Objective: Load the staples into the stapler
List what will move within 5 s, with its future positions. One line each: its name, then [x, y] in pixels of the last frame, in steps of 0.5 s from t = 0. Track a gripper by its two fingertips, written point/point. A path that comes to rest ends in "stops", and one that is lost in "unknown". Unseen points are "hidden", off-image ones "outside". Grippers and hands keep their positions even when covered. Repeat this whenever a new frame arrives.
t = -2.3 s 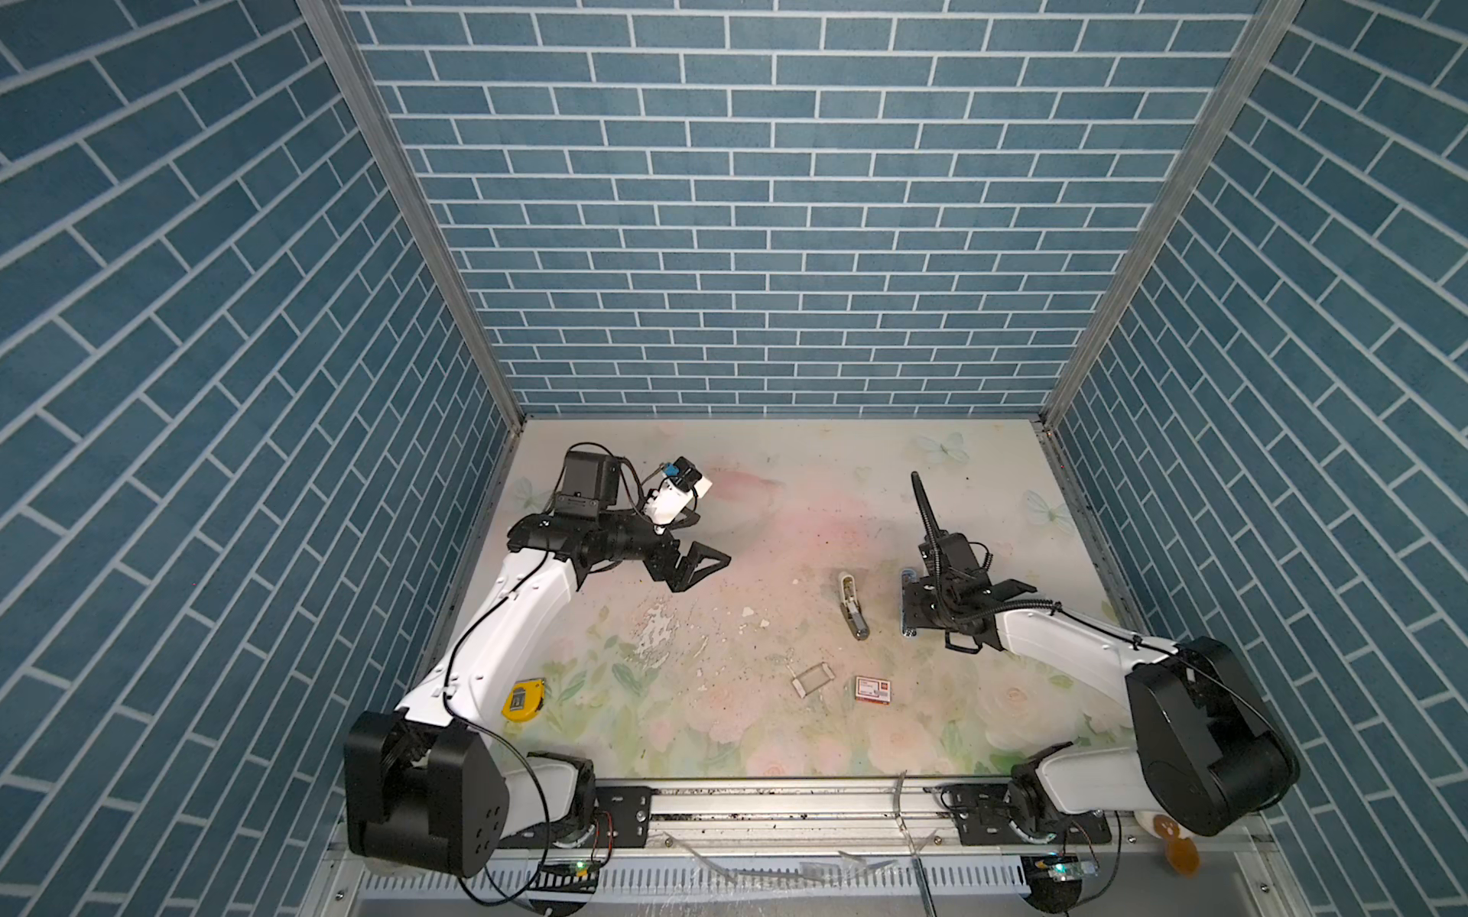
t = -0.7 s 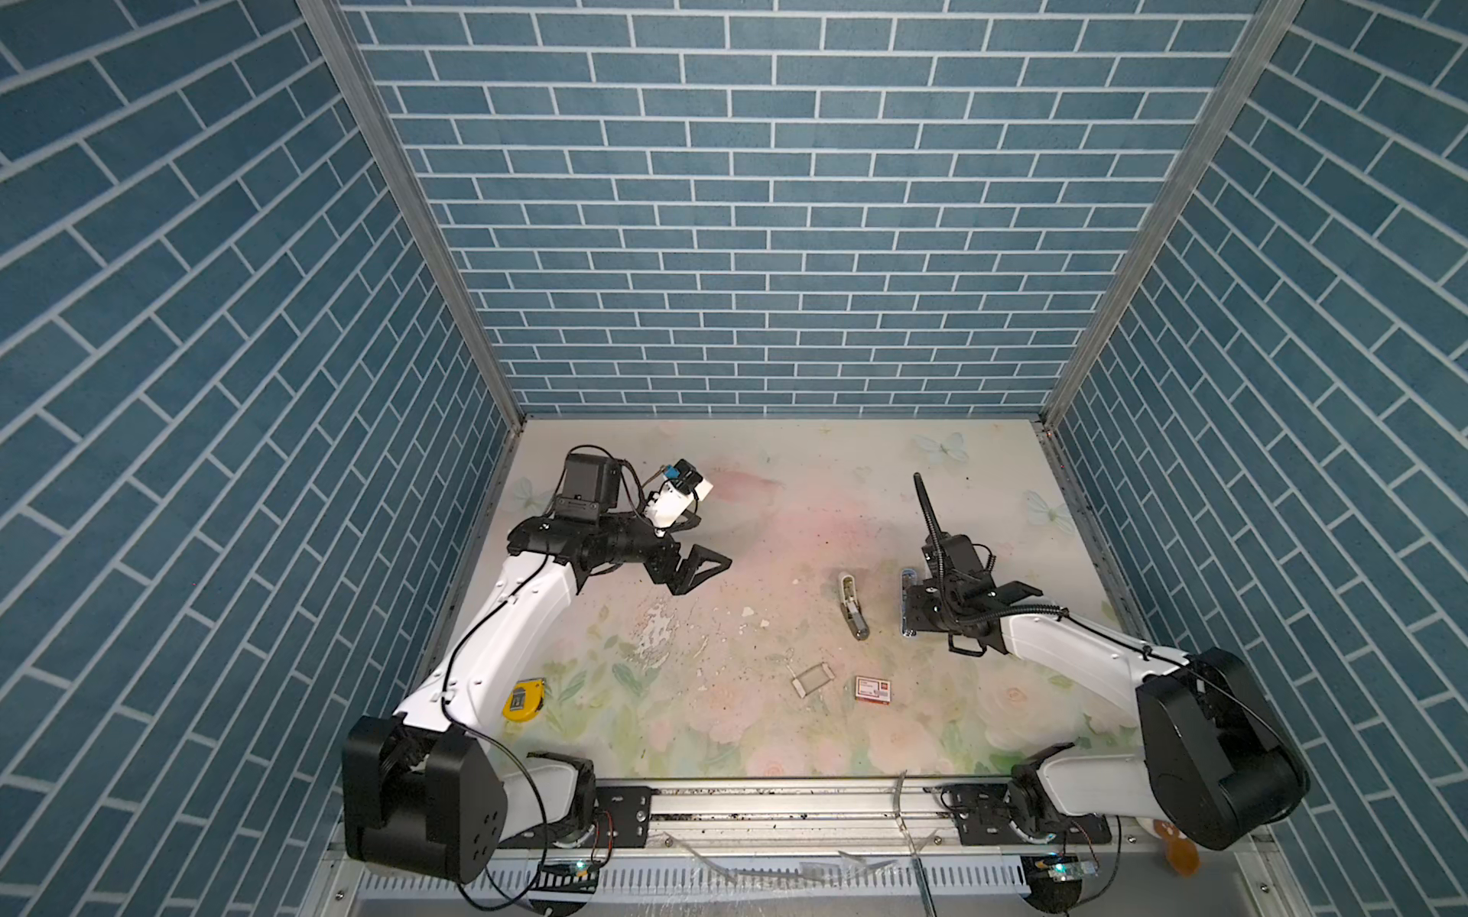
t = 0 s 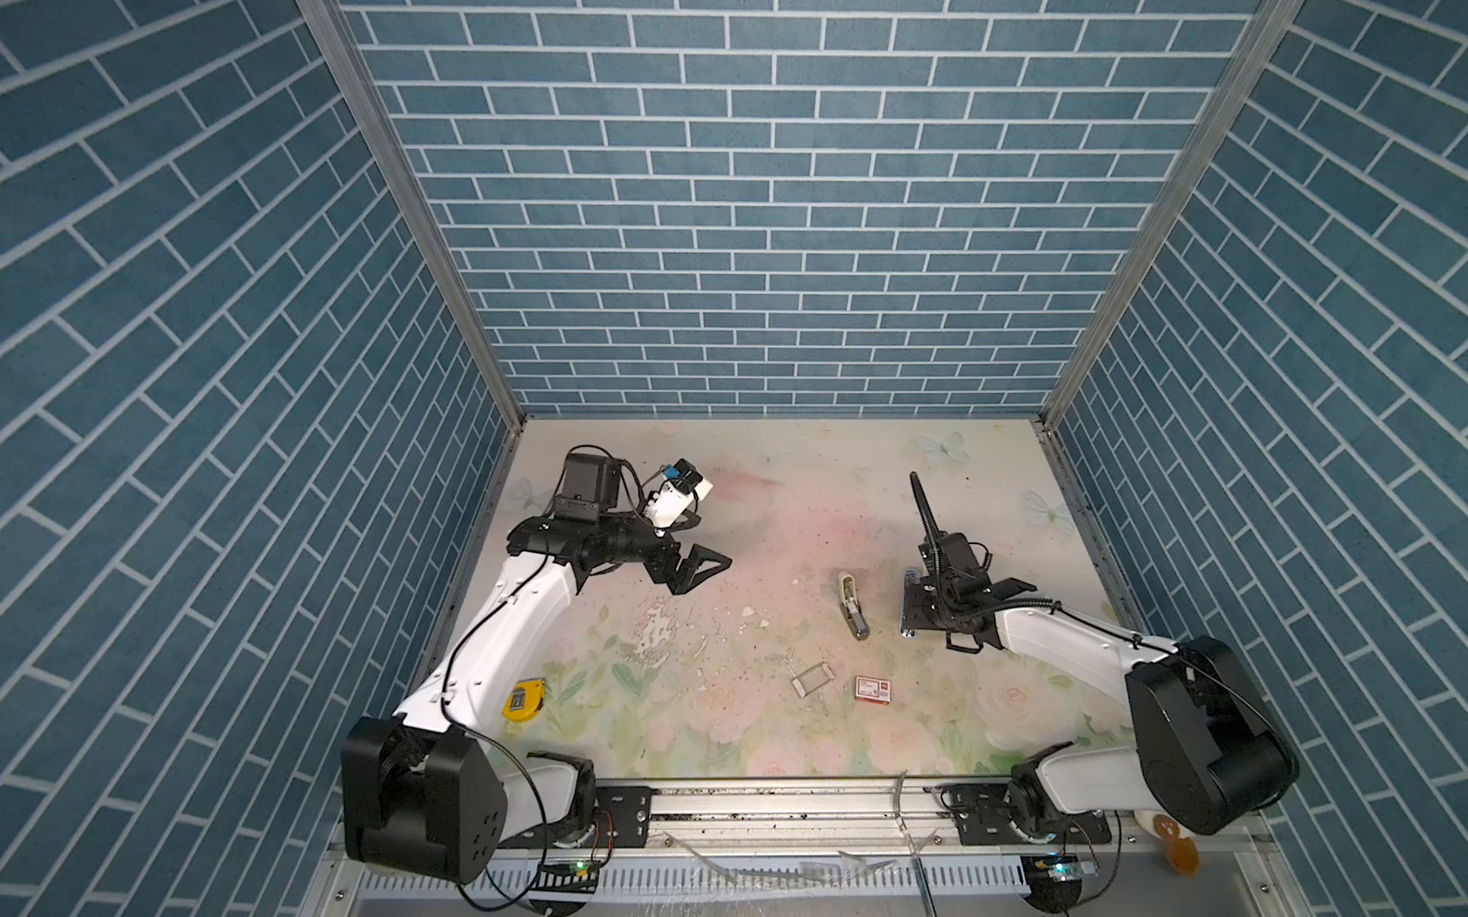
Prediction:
beige stapler: [851, 605] [851, 605] [851, 605] [851, 605] [851, 605] [842, 605] [819, 605] [798, 605] stops
robot's right gripper: [911, 606]/[923, 606] [911, 610]/[920, 610] [881, 597]/[900, 595] [854, 628]/[875, 622] [851, 632]/[872, 624] [846, 624]/[863, 617] [836, 621]/[847, 615] [797, 623]/[807, 614] [805, 627]/[822, 611] [821, 619]/[833, 611] [814, 638]/[819, 637]

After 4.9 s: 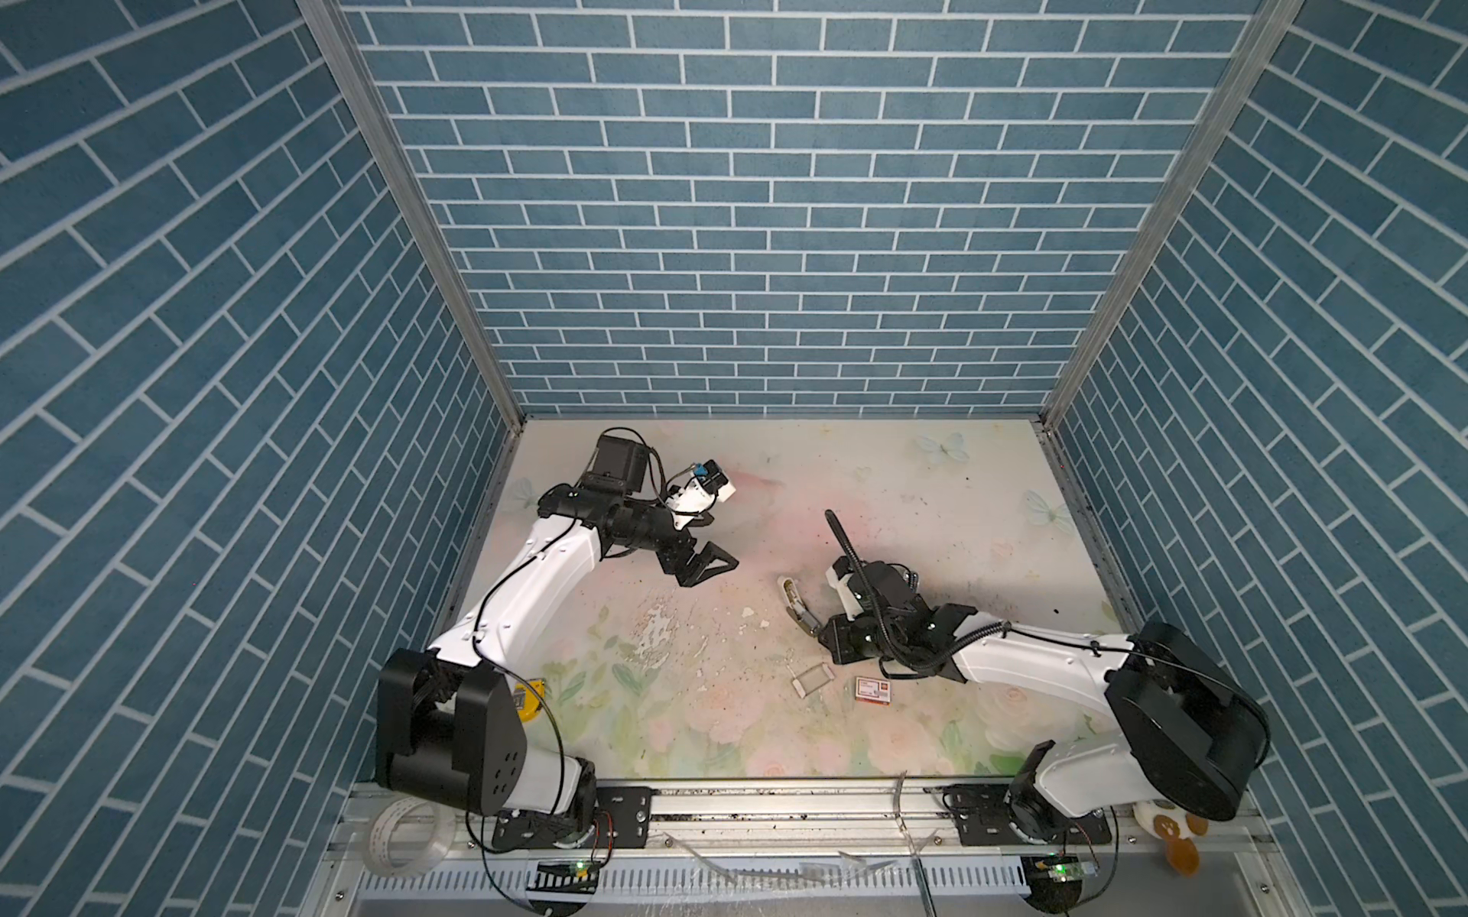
robot's left gripper: [712, 521]/[735, 563] [717, 516]/[739, 558] [731, 531]/[748, 570] [735, 551]/[748, 589] [750, 581]/[759, 613] [761, 592]/[767, 619] [767, 588]/[771, 608] [772, 591]/[774, 606] [777, 591]/[779, 604] [792, 589]/[794, 601] [808, 590]/[809, 603]
robot's right gripper: [818, 638]/[823, 637] [812, 638]/[817, 638] [821, 619]/[826, 619] [829, 611]/[836, 612] [825, 603]/[832, 605] stops

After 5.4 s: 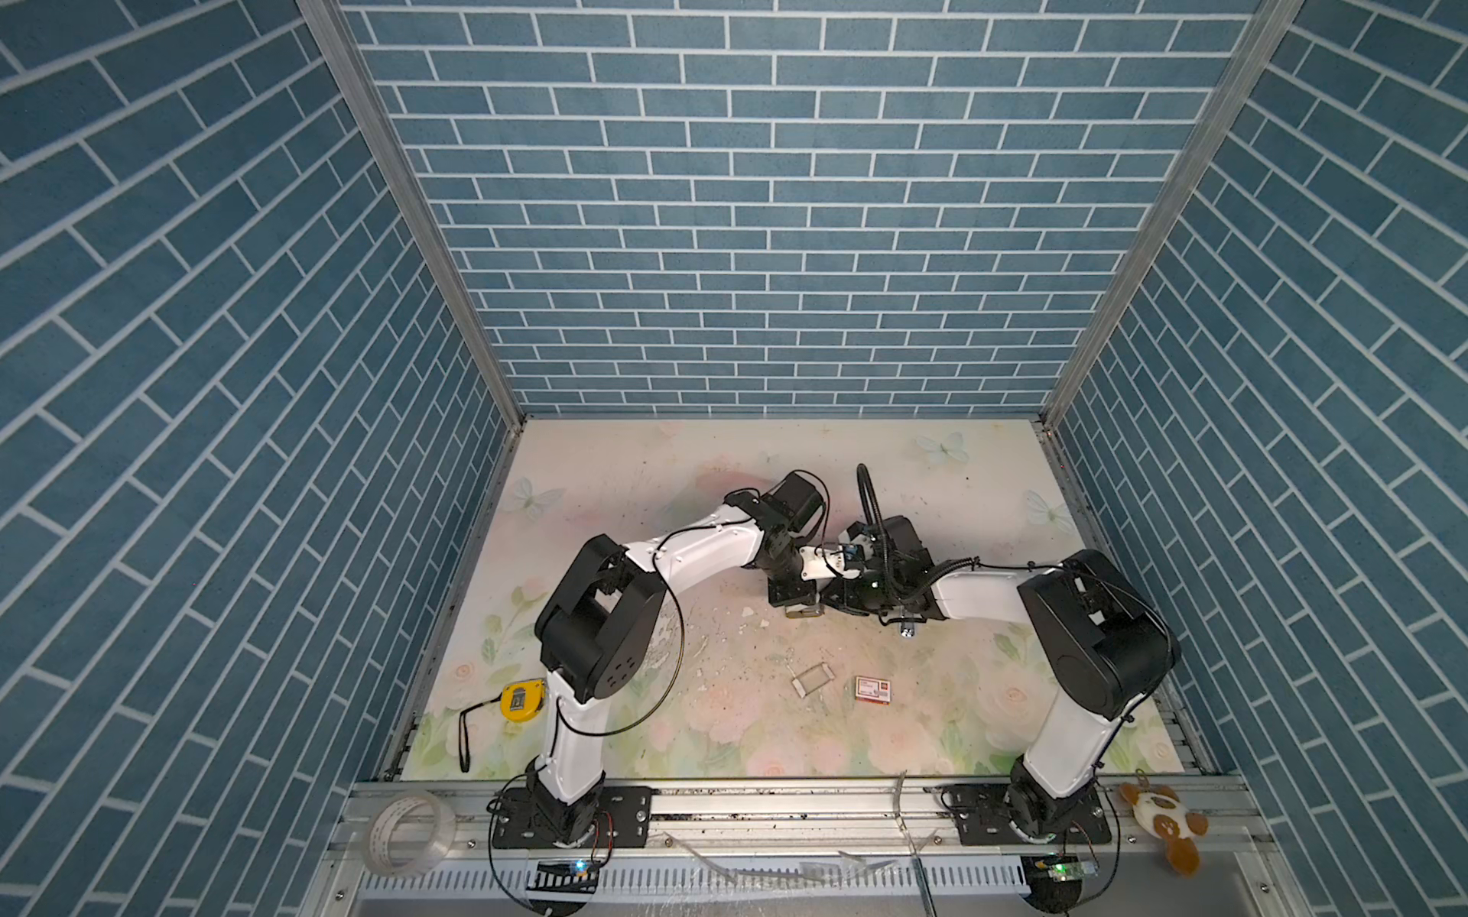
robot's left gripper: [809, 591]/[810, 604] [807, 592]/[809, 605] [814, 593]/[815, 606] [817, 598]/[818, 610] [818, 599]/[818, 612] [817, 597]/[817, 610] [811, 595]/[811, 608] [810, 593]/[810, 609] [810, 587]/[811, 615] [809, 554]/[812, 605] [737, 525]/[754, 588]
robot's right gripper: [819, 597]/[824, 598] [832, 587]/[837, 589] [860, 561]/[865, 563] [914, 551]/[919, 553] [933, 589]/[938, 592] [938, 596]/[944, 598] [939, 596]/[945, 598] [939, 601]/[945, 604] [940, 600]/[950, 604] [929, 613]/[951, 623] [907, 602]/[933, 611]

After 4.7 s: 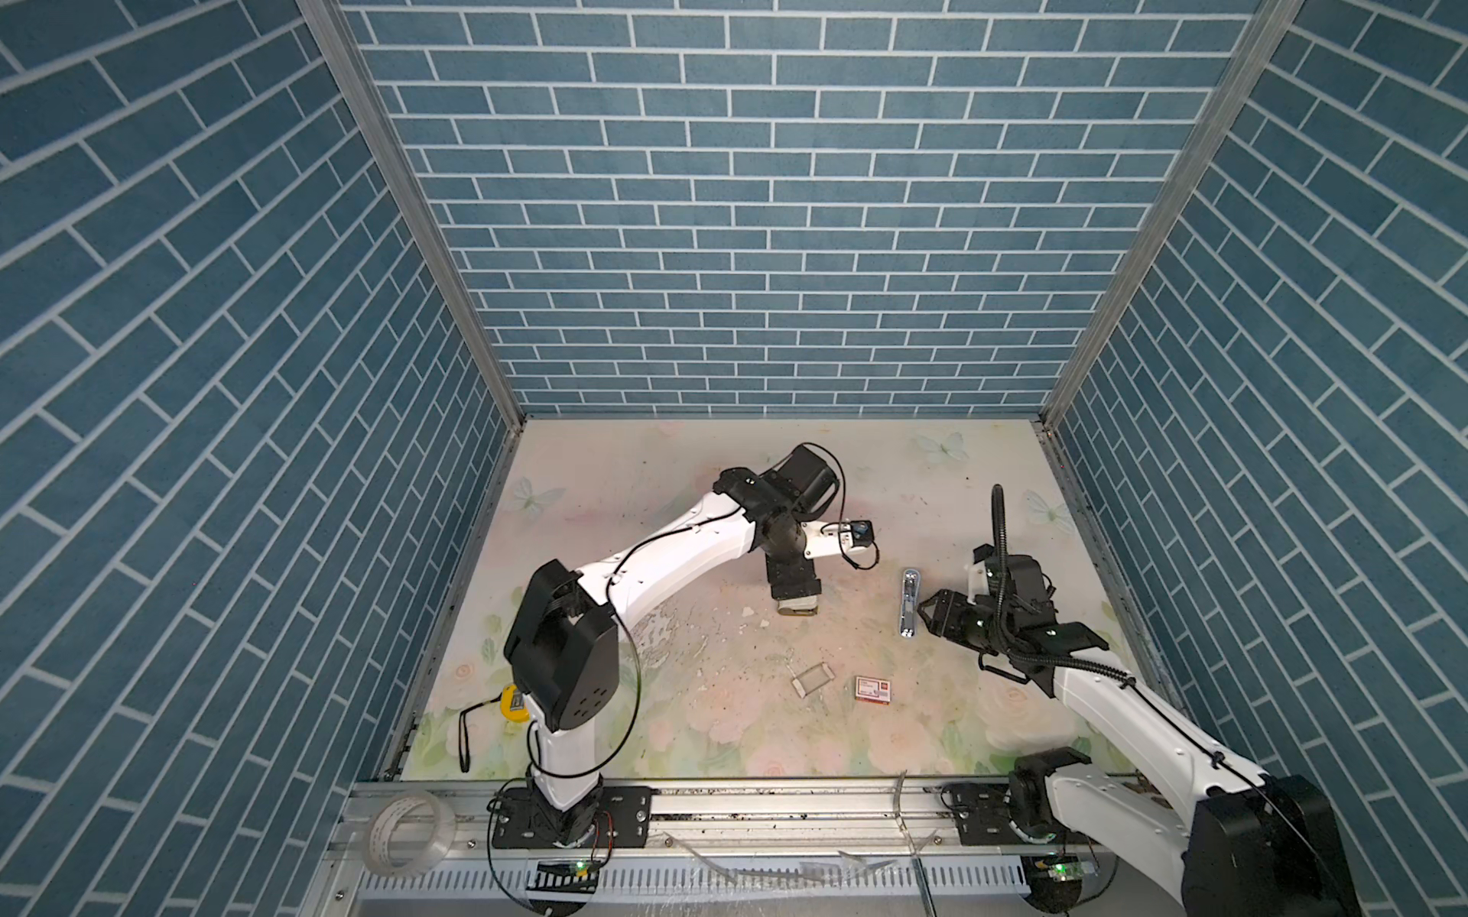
blue stapler: [908, 603] [908, 603] [908, 603] [895, 606] [879, 609] stops
robot's left gripper: [800, 537]/[807, 592] [718, 534]/[736, 599] [714, 556]/[732, 619] [716, 556]/[735, 618] [717, 555]/[736, 617] [726, 554]/[743, 616] [740, 552]/[756, 613] [744, 548]/[760, 609] [749, 550]/[764, 611] [759, 557]/[772, 618] [769, 561]/[780, 621]
robot's right gripper: [919, 608]/[944, 618] [900, 604]/[927, 612] [888, 603]/[912, 606] [885, 607]/[901, 606] [862, 617]/[881, 613] [882, 594]/[898, 593] [883, 647]/[895, 649] [877, 648]/[887, 650] [887, 642]/[897, 645] [893, 635]/[906, 639] [900, 614]/[912, 619]

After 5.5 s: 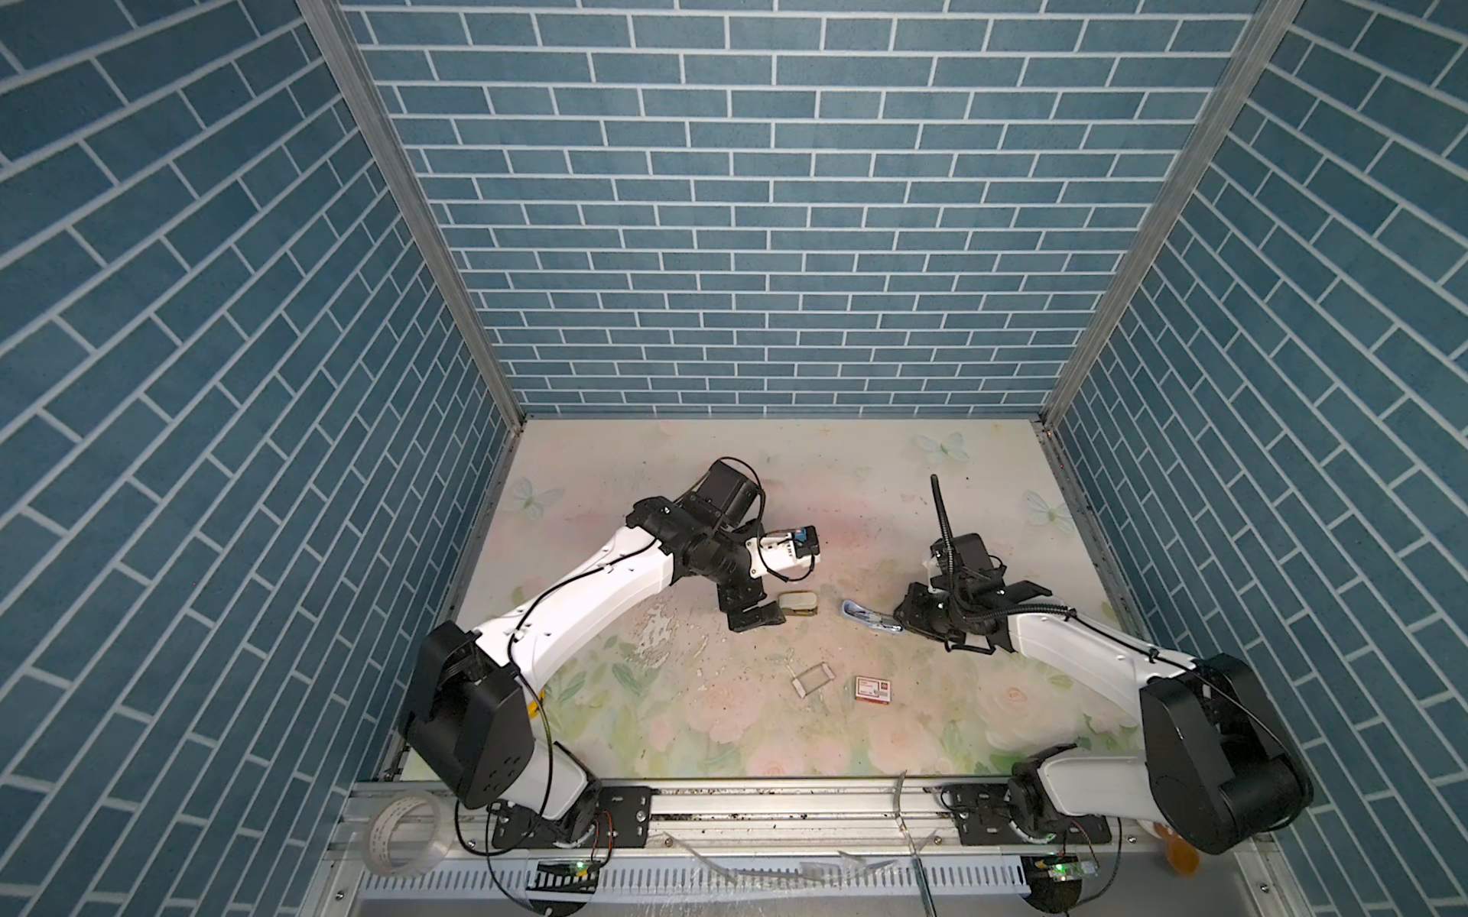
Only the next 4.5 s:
robot's left gripper: [770, 561]/[781, 621] [774, 561]/[785, 621] [780, 563]/[790, 624] [810, 562]/[813, 615] [840, 583]/[836, 623] [843, 594]/[841, 622] stops

